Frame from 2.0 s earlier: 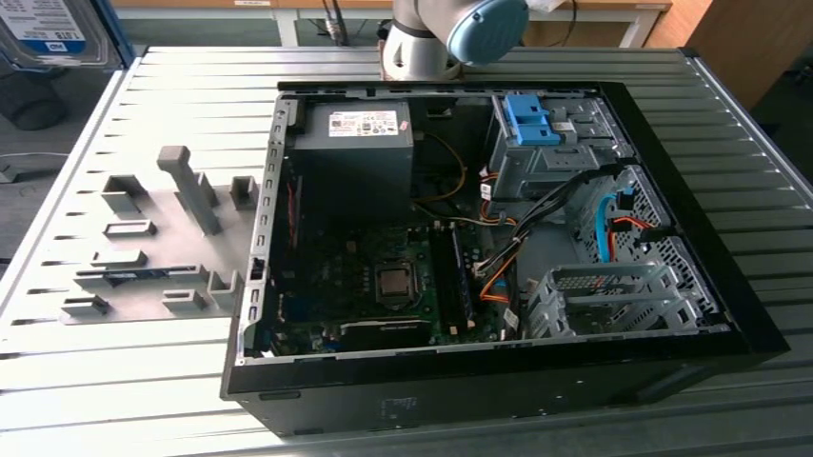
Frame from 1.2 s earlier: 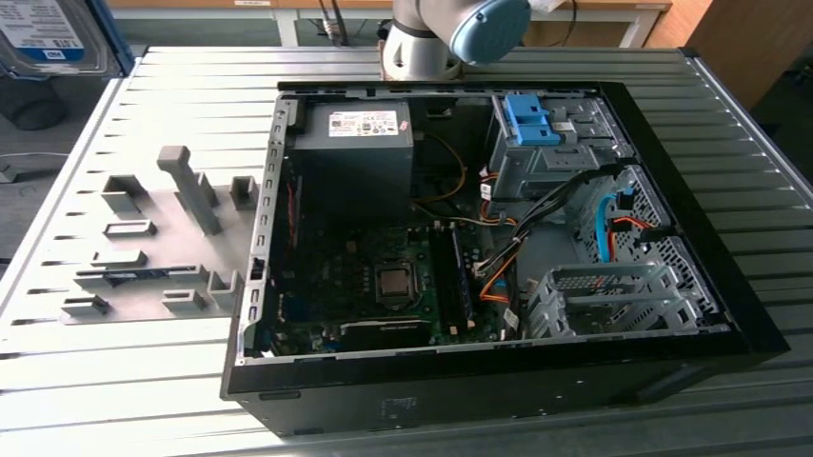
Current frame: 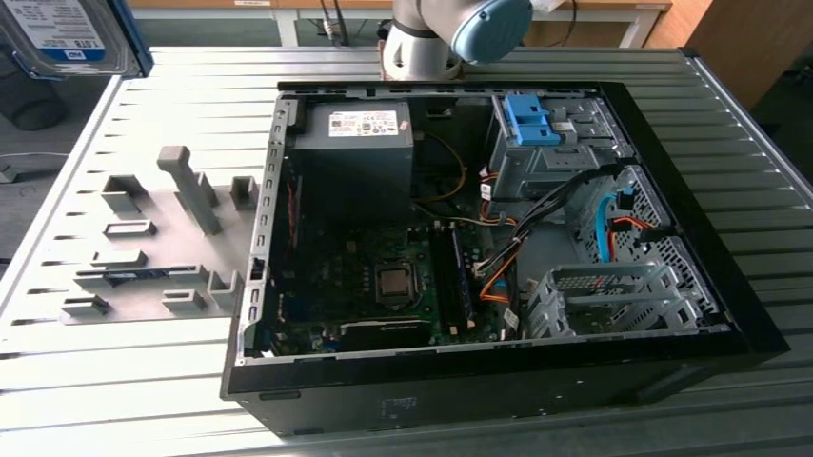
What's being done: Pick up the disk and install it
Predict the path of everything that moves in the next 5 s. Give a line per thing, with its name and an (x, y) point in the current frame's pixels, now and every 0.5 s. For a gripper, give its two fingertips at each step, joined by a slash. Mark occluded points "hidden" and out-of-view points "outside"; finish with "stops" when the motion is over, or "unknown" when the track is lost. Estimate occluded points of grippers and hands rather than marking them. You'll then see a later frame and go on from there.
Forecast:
hard disk in blue caddy: (69, 32) (71, 34) (74, 35) (76, 37) (77, 37) (78, 38) stops

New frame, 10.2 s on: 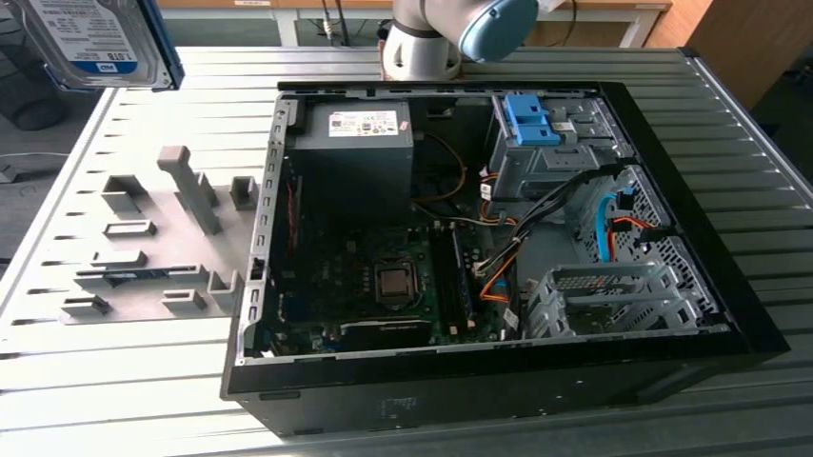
hard disk in blue caddy: (99, 38) (101, 38) (103, 38) (106, 38) (108, 38) (109, 38) (111, 38) (112, 38) (114, 38) (116, 38) (128, 39)

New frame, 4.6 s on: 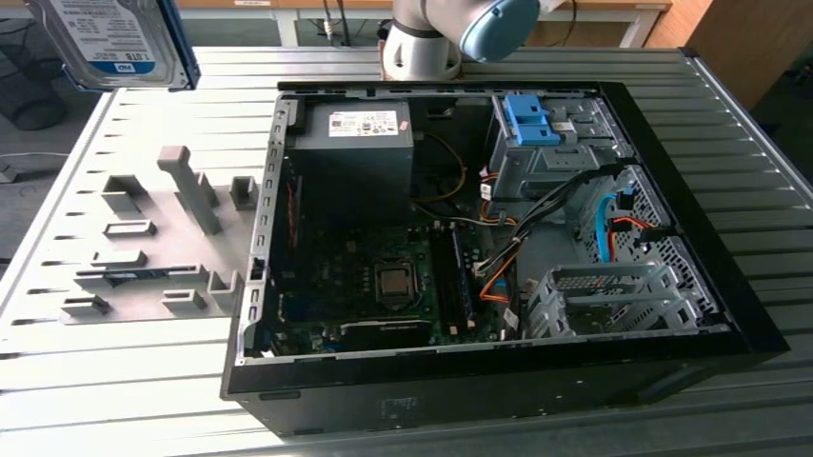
hard disk in blue caddy: (117, 38) (131, 39) (144, 40) (158, 41) (173, 43) (188, 45) (203, 47) (227, 48) (251, 48) (260, 50) (264, 52)
gripper: outside outside outside outside outside outside outside outside outside outside outside/(215, 2)

